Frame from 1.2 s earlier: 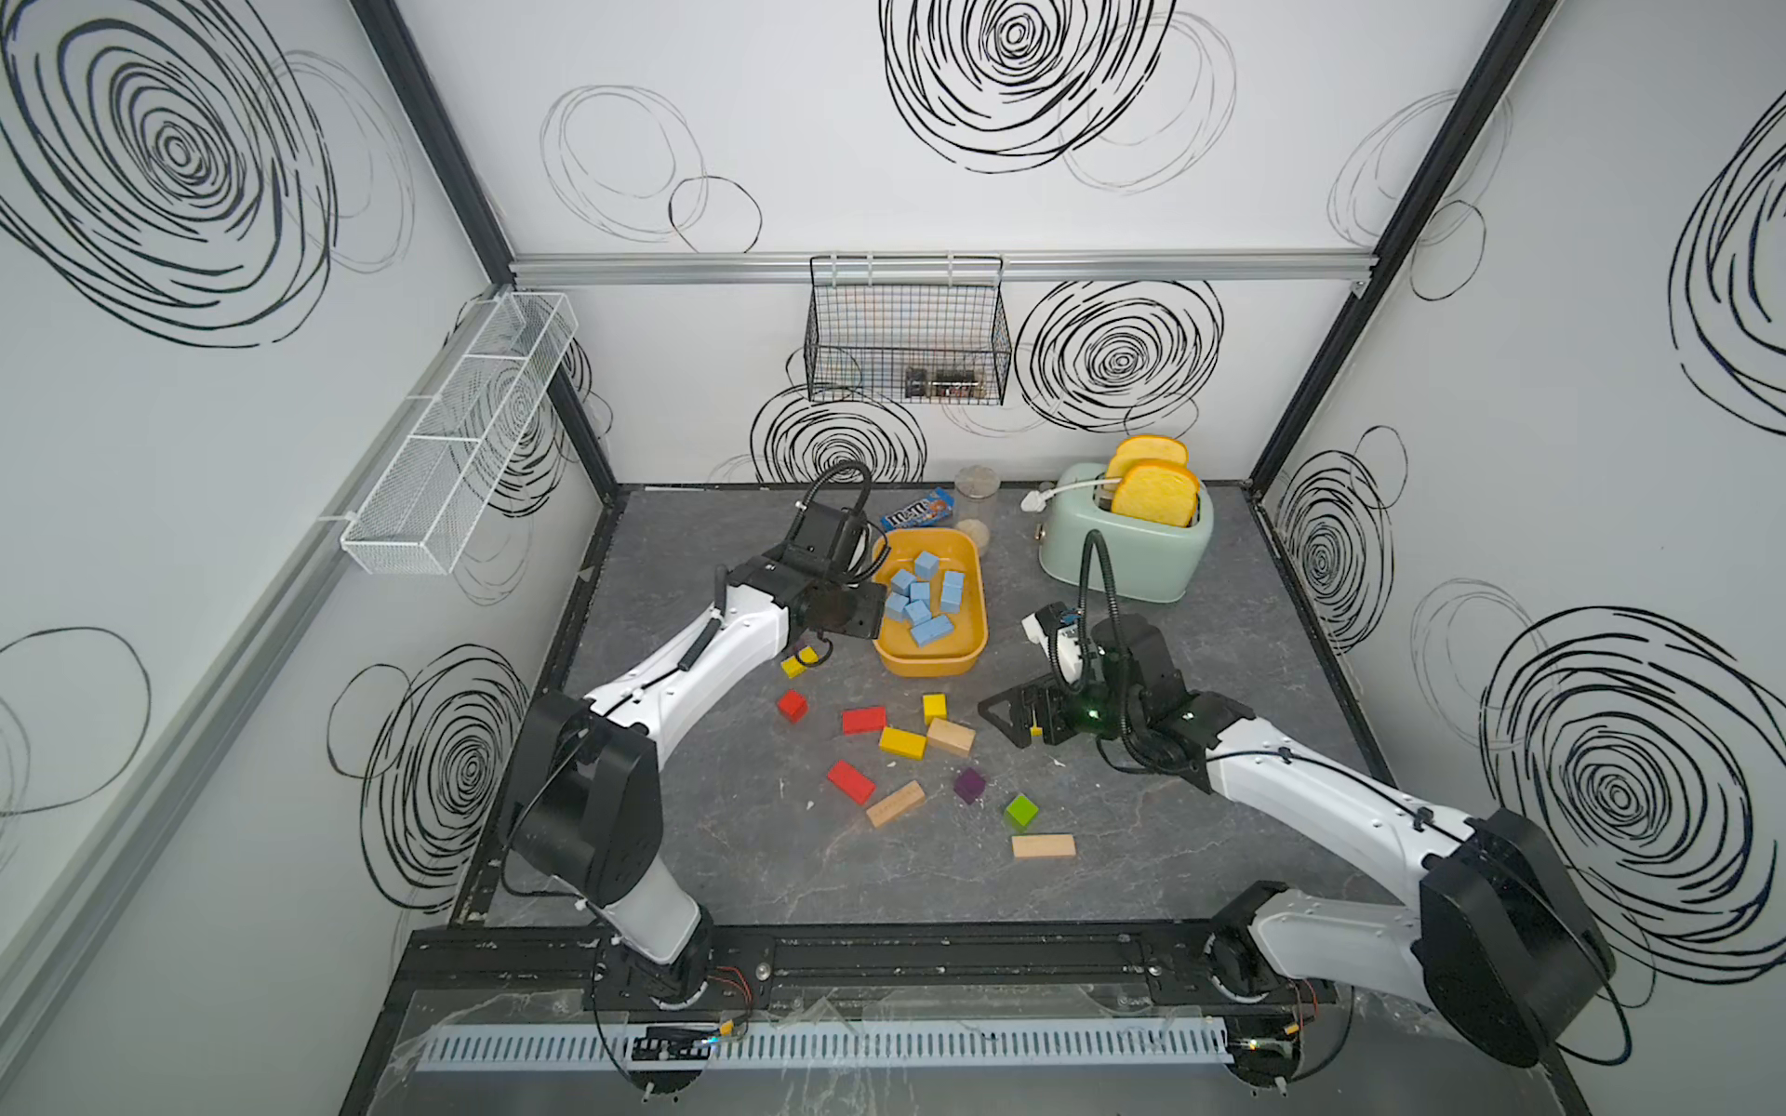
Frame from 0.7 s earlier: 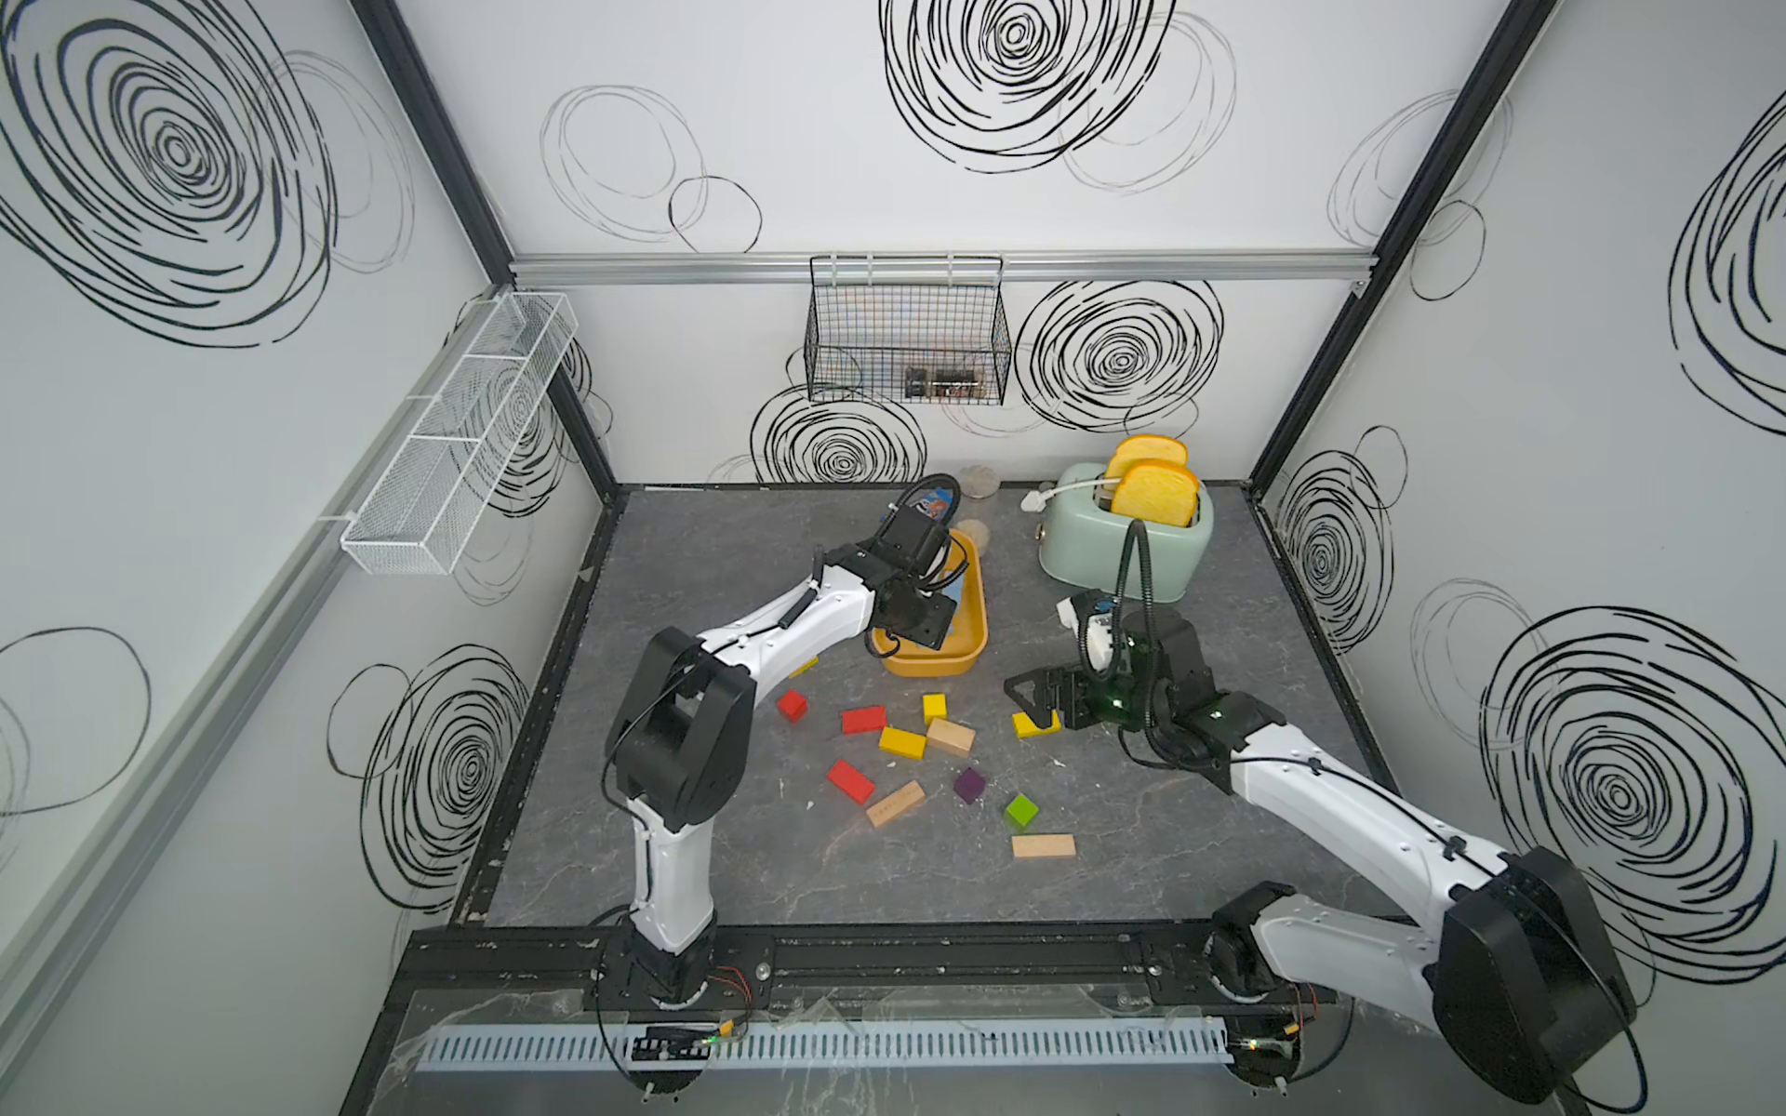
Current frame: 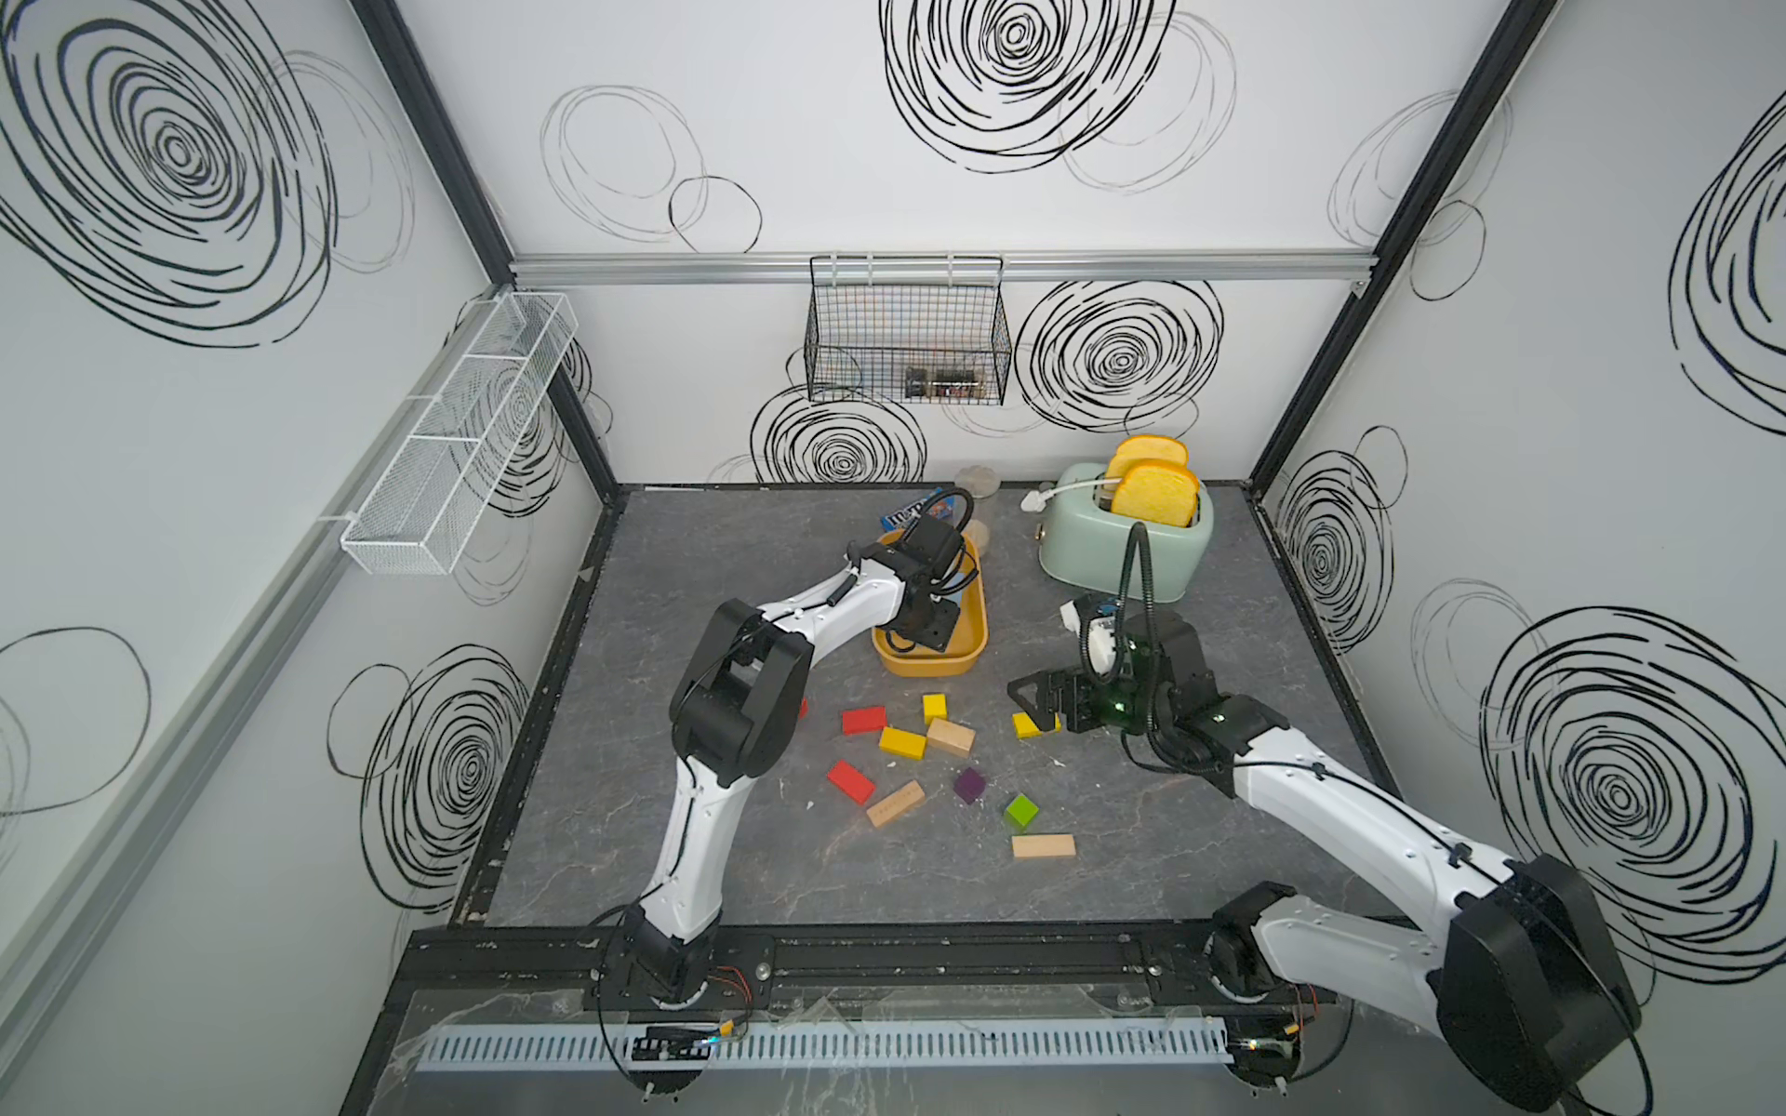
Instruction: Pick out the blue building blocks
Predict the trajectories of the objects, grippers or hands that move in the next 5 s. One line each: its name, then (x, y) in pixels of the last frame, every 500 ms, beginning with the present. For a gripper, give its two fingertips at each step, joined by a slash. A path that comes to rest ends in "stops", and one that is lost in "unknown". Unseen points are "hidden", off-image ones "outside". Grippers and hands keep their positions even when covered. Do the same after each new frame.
left gripper: (918, 644)/(943, 639) (911, 638)/(936, 634) (914, 636)/(939, 632) (908, 644)/(933, 646) (914, 641)/(939, 640) (903, 629)/(926, 618) (827, 614)/(828, 571) (760, 674)/(750, 632) (744, 680)/(732, 629) (763, 691)/(757, 634) (767, 697)/(759, 639)
right gripper: (1007, 686)/(1044, 728) (1007, 686)/(1044, 731) (1007, 687)/(1044, 732) (1007, 689)/(1044, 734) (1007, 690)/(1044, 734) (1013, 678)/(1048, 721) (1073, 623)/(1084, 671) (1180, 630)/(1160, 669) (1186, 637)/(1165, 678) (1164, 631)/(1147, 678) (1164, 631)/(1147, 678)

